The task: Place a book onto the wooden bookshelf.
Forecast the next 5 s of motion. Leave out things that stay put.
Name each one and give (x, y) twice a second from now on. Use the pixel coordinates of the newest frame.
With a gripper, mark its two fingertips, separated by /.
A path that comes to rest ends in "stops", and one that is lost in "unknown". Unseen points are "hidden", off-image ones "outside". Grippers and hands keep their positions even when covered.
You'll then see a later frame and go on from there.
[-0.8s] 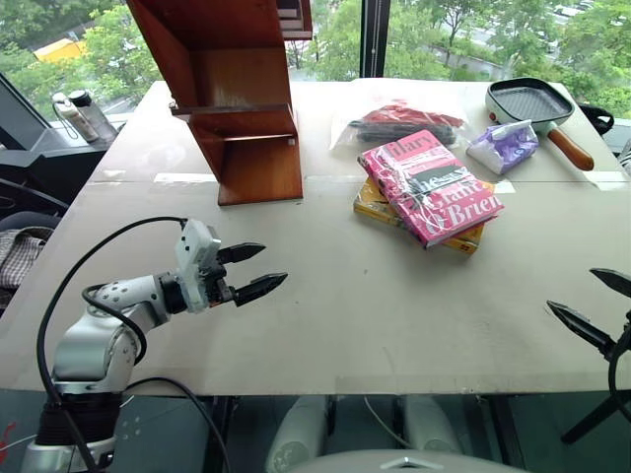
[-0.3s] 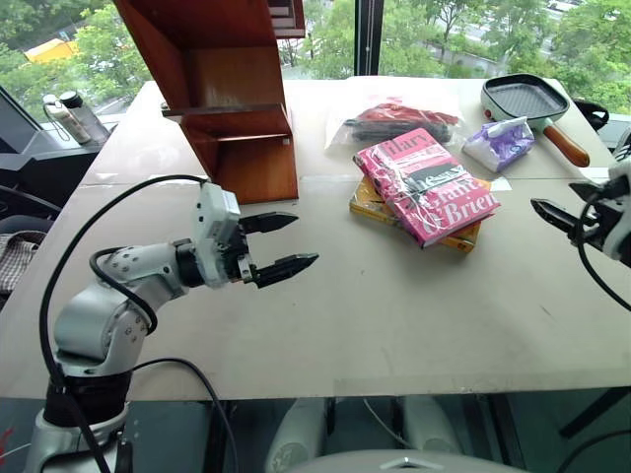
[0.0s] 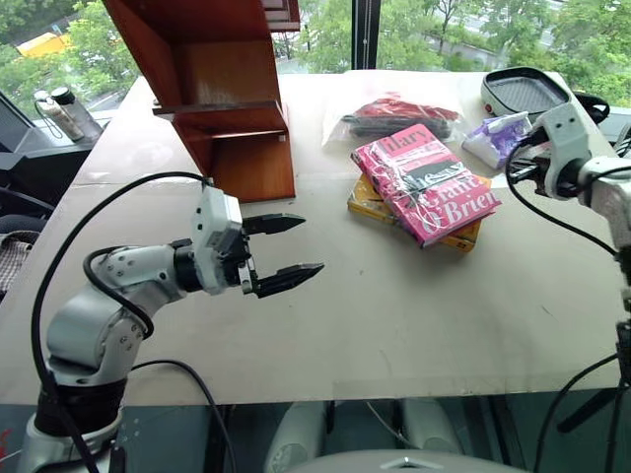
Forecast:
pink hardcover book: (424, 183) (410, 180) (394, 180) (395, 180) (399, 180) (398, 178) (395, 160) (367, 56) (283, 56) (228, 89) (227, 91)
left gripper: (306, 220)/(324, 265) (282, 230)/(306, 274) (268, 236)/(295, 277) (305, 216)/(313, 234) (342, 199)/(338, 205) (359, 196)/(355, 203) (368, 185)/(364, 192) (316, 67)/(316, 84) (239, 40)/(244, 65) (173, 57)/(184, 92) (175, 38)/(194, 79)
right gripper: (514, 161)/(507, 175) (466, 161)/(467, 173) (434, 162)/(441, 175) (473, 176)/(467, 211) (513, 198)/(491, 248) (529, 220)/(494, 272) (538, 229)/(493, 283) (544, 153)/(499, 209) (559, 98)/(513, 160) (560, 100)/(516, 164) (558, 105)/(519, 169)

